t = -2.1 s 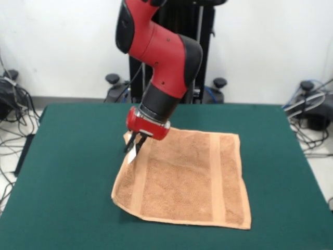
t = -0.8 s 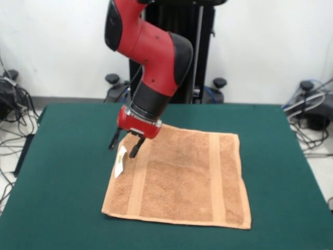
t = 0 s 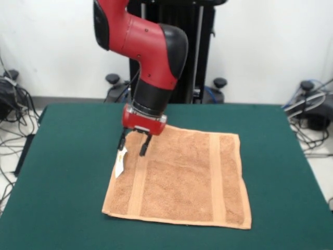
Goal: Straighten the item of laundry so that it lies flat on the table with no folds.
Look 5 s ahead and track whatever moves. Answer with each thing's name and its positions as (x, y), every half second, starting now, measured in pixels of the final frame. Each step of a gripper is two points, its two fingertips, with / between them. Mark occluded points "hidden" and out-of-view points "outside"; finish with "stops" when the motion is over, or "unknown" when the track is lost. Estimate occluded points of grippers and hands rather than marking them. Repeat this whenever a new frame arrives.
orange towel: (178, 177) (178, 177) (178, 177) (178, 177) (178, 177) (176, 180) (173, 184) stops
gripper: (141, 155)/(125, 152) (162, 163)/(146, 160) (178, 170)/(162, 167) (185, 183)/(169, 177) (210, 191)/(194, 182) (206, 196)/(194, 184) (196, 206)/(188, 192) (196, 218)/(189, 203) (219, 222)/(209, 206) (224, 236)/(212, 220) outside/(208, 240)

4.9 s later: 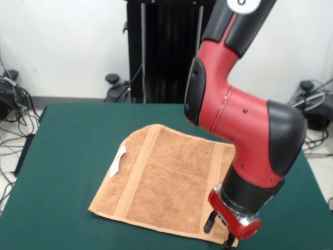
gripper: outside/(208, 236) outside/(212, 249) outside outside (248, 246)/(234, 229) (239, 237)/(225, 220) (228, 236)/(216, 220) (225, 231)/(214, 215) (221, 214)/(211, 199) (213, 202)/(204, 188) (202, 200)/(192, 186)

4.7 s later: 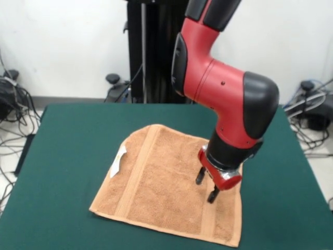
gripper: (208, 200)/(198, 187) (196, 200)/(186, 187) (182, 203)/(172, 191) (179, 204)/(171, 192) (179, 203)/(171, 191) (186, 195)/(178, 183) (199, 181)/(191, 170) (202, 181)/(192, 171) stops

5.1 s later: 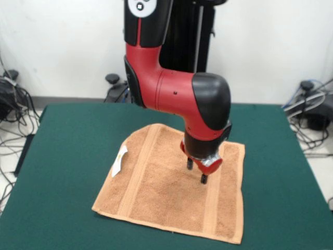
orange towel: (173, 183) (173, 183) (173, 183) (173, 183) (173, 183) (174, 182) (177, 177) (184, 166) (188, 162) stops
gripper: (202, 182)/(191, 171) (203, 182)/(191, 172) (203, 181)/(190, 173) (203, 178)/(190, 171) (201, 177)/(189, 170) (201, 177)/(189, 170) (204, 172)/(193, 165) (211, 163)/(199, 157) (216, 156)/(203, 151) (220, 145)/(207, 139) (220, 149)/(207, 142)

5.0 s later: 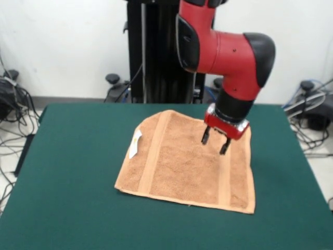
gripper: (220, 152)/(207, 145) (224, 193)/(208, 184) (243, 226)/(226, 216) (262, 233)/(245, 221) (261, 225)/(244, 214) (257, 208)/(242, 196) (257, 206)/(242, 195) (254, 209)/(240, 198) (254, 210)/(240, 198) (254, 211)/(240, 200) (246, 210)/(246, 210)

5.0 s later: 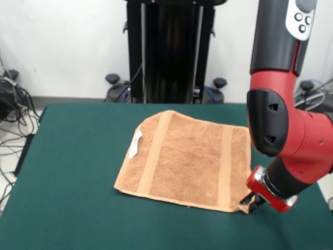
orange towel: (188, 162) (188, 162) (189, 163) (191, 166) (193, 174) (194, 174) (195, 177) (196, 179) (197, 180) (198, 183) (200, 186)
gripper: (246, 210)/(246, 210) (246, 210)/(246, 210) (245, 212)/(245, 212) (244, 220)/(244, 220) (245, 233)/(245, 233) (245, 234)/(245, 234) (246, 238)/(246, 238) (246, 241)/(246, 241) (246, 244)/(246, 244) (249, 248)/(249, 248) outside

